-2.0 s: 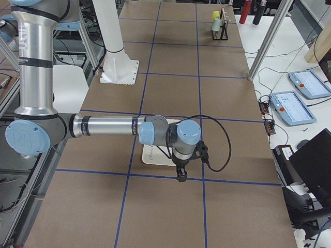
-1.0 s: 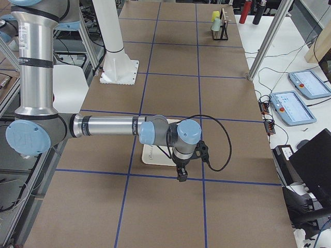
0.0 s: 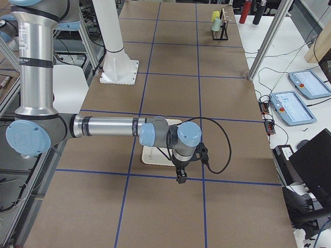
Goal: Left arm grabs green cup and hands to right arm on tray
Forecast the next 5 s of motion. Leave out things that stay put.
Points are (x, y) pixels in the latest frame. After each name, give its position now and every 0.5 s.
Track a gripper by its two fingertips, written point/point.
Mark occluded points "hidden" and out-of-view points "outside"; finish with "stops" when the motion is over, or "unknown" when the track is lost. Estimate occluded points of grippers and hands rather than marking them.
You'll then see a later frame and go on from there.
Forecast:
robot's left gripper: (204, 1)/(202, 6) (207, 6)/(206, 11) (209, 12)/(209, 16) (210, 15)/(212, 20) (210, 19)/(212, 24) (212, 21)/(214, 26) (214, 22)/(215, 28) (215, 24)/(216, 29) stops

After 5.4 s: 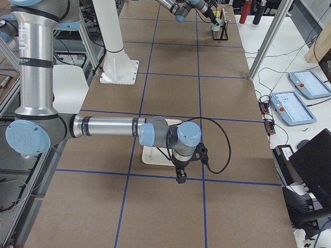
pale green cup: (216, 24) (217, 23) (218, 22) (219, 16) (220, 8) (220, 7) (220, 7) (218, 12) (212, 17) (206, 20) (198, 24)
robot's left gripper: (216, 24)/(218, 29) (217, 24)/(218, 28) (218, 23)/(220, 26) (221, 15)/(223, 19) (220, 8)/(222, 11) (221, 6)/(222, 8) (220, 8)/(223, 9) (217, 14)/(220, 13) (212, 19)/(216, 16) (205, 24)/(210, 19) (197, 28)/(203, 23)
robot's right gripper: (174, 162)/(178, 180) (174, 162)/(178, 180) (174, 162)/(178, 180) (174, 162)/(178, 180) (175, 161)/(179, 179) (182, 154)/(186, 171) (197, 145)/(200, 161) (209, 123)/(212, 139) (214, 91)/(213, 107) (208, 63)/(207, 79) (197, 48)/(198, 63)

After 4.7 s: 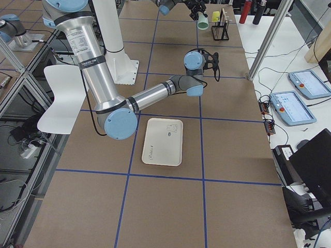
pale green cup: (203, 22) (194, 26) (186, 29) (184, 31) (181, 33) stops
robot's left gripper: (202, 26)/(207, 21) (193, 30)/(199, 25) (184, 35)/(191, 31) (179, 38)/(186, 34) (180, 38)/(188, 34) (181, 38)/(189, 34) (181, 38)/(189, 34) (181, 39)/(189, 35) (180, 39)/(189, 36) (179, 41)/(188, 38) (179, 41)/(187, 38)
robot's right gripper: (203, 56)/(203, 71) (192, 44)/(194, 59) (187, 37)/(189, 52) (184, 36)/(187, 49) (183, 36)/(186, 50) (182, 36)/(184, 50) (182, 36)/(184, 50) (181, 36)/(184, 49) (182, 36)/(184, 49) stops

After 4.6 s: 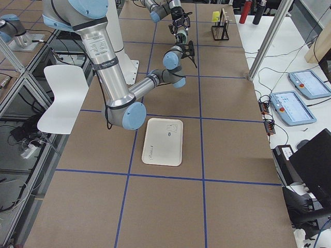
pale green cup: (182, 35) (182, 35) (182, 35) (182, 35) (182, 35) (182, 35) (182, 35) (182, 36) (183, 38) (190, 42) (196, 46)
robot's right gripper: (183, 37)/(184, 47) (183, 38)/(185, 46) (183, 39)/(185, 46) (184, 40)/(185, 46) (184, 41)/(185, 45) (184, 42)/(185, 46) (184, 42)/(185, 46) (184, 43)/(185, 45) (184, 44)/(185, 44) (185, 44)/(185, 45) (192, 50)/(192, 51)

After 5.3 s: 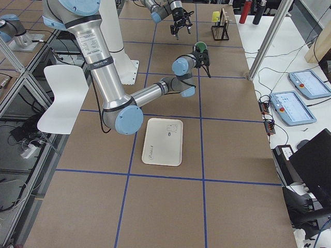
pale green cup: (200, 49) hidden hidden hidden (187, 121) (178, 127) (169, 133) (163, 137) stops
robot's left gripper: (179, 42)/(190, 37) (182, 40)/(190, 34) (192, 35)/(196, 29) (197, 30)/(201, 28) (199, 23)/(201, 25) (201, 20)/(202, 23) (201, 18)/(202, 22) (202, 17)/(202, 21) (202, 16)/(203, 20) (201, 14)/(201, 19) (201, 10)/(200, 16)
robot's right gripper: (202, 54)/(202, 55) (209, 70)/(209, 71) (208, 88)/(209, 89) (201, 109)/(201, 109) (188, 127)/(188, 127) (176, 131)/(176, 131) (169, 136)/(169, 137) (167, 137)/(167, 138) (167, 134)/(170, 142) (169, 129)/(175, 142) (176, 131)/(183, 144)

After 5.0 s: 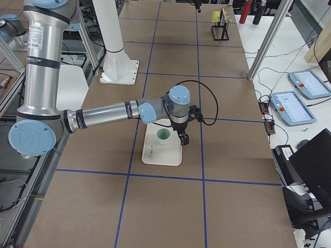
robot's left gripper: (201, 10)/(200, 16) (202, 2)/(200, 9) outside/(198, 3) outside outside outside outside/(184, 1) outside/(181, 1) stops
robot's right gripper: (176, 131)/(183, 144) (184, 132)/(194, 147) (180, 141)/(189, 157) (178, 148)/(185, 165) (170, 158)/(176, 176) (167, 162)/(171, 181) (166, 164)/(169, 183) (168, 163)/(172, 182) (174, 156)/(176, 175) (175, 153)/(179, 170) (175, 153)/(179, 170)

